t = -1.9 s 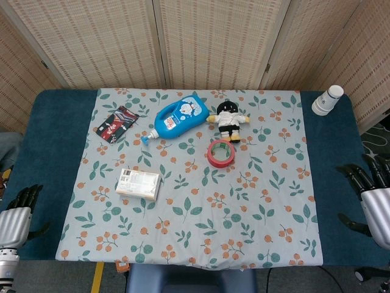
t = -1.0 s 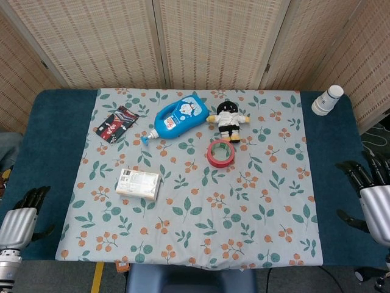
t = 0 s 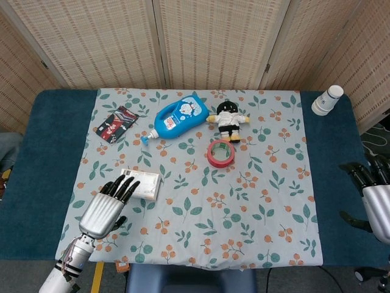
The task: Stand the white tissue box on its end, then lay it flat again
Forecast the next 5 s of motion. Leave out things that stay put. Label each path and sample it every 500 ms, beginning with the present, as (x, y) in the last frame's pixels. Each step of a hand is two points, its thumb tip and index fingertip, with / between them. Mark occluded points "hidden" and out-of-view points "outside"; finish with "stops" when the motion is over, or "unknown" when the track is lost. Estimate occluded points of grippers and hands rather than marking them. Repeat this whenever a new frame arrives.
white tissue box: (138, 184) (138, 184) (138, 184) (138, 184) (138, 184) (138, 184) (143, 182) (159, 172) (149, 164) (143, 162) (147, 173)
left robot hand: (126, 217)/(140, 181) (148, 208)/(163, 178) (155, 200)/(169, 170) (156, 201)/(170, 173) (154, 202)/(168, 171) (152, 201)/(163, 170) (155, 197)/(166, 170) (168, 185)/(171, 156) (154, 173)/(147, 146) (146, 170)/(133, 145) (150, 180)/(139, 155)
right robot hand: (340, 212)/(339, 165) (340, 212)/(337, 166) (340, 210)/(338, 165) (341, 209)/(339, 164) (340, 208)/(339, 163) (340, 208)/(338, 163) (339, 208)/(338, 162) (338, 209)/(336, 164) (335, 211)/(331, 168) (330, 212)/(325, 170) (329, 213)/(325, 170)

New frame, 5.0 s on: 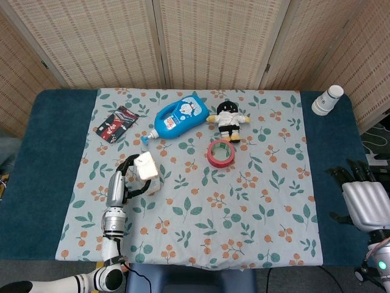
white tissue box: (147, 173) (153, 180) (152, 181) (151, 184) stops
left robot hand: (150, 180)/(139, 155) (154, 187)/(147, 161) (153, 189)/(145, 162) (154, 196)/(143, 162) (146, 200)/(133, 161) (116, 179)/(107, 146) (127, 184)/(128, 144) (142, 195)/(148, 152) (155, 204)/(161, 162) (158, 200)/(164, 158) (157, 198)/(165, 157)
right robot hand: (329, 213)/(325, 170) (328, 213)/(324, 171) (326, 214)/(322, 172) (327, 214)/(322, 172) (327, 213)/(322, 170) (324, 212)/(317, 170) (325, 212)/(320, 169) (327, 212)/(322, 169) (327, 211)/(323, 168) stops

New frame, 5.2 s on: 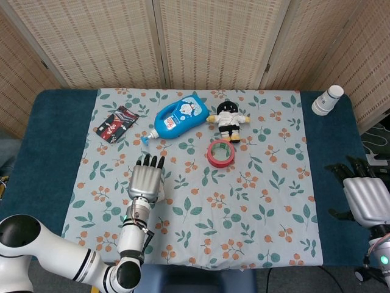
white tissue box: (151, 184) (151, 184) (151, 184) (151, 184) (158, 180) (176, 173) (178, 167) (160, 168) (160, 172) (157, 175) (155, 176)
left robot hand: (156, 198)/(164, 156) (155, 198)/(163, 159) (154, 197)/(162, 157) (151, 194)/(158, 160) (157, 190)/(162, 162) (172, 184)/(172, 158) (169, 180)/(166, 155) (152, 180)/(146, 158) (152, 185)/(147, 162) (150, 188)/(145, 165) (147, 189)/(141, 167)
right robot hand: (329, 210)/(325, 167) (328, 210)/(324, 167) (328, 209)/(324, 167) (327, 211)/(324, 168) (327, 211)/(323, 168) (326, 211)/(322, 169) (325, 212)/(320, 170) (324, 213)/(317, 171) (322, 215)/(316, 173) (321, 216)/(313, 175) (319, 217)/(312, 176)

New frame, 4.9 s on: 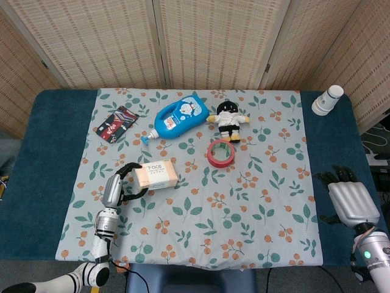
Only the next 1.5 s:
left robot hand: (147, 188)/(142, 167) (146, 190)/(138, 166) (148, 198)/(136, 161) (138, 190)/(126, 150)

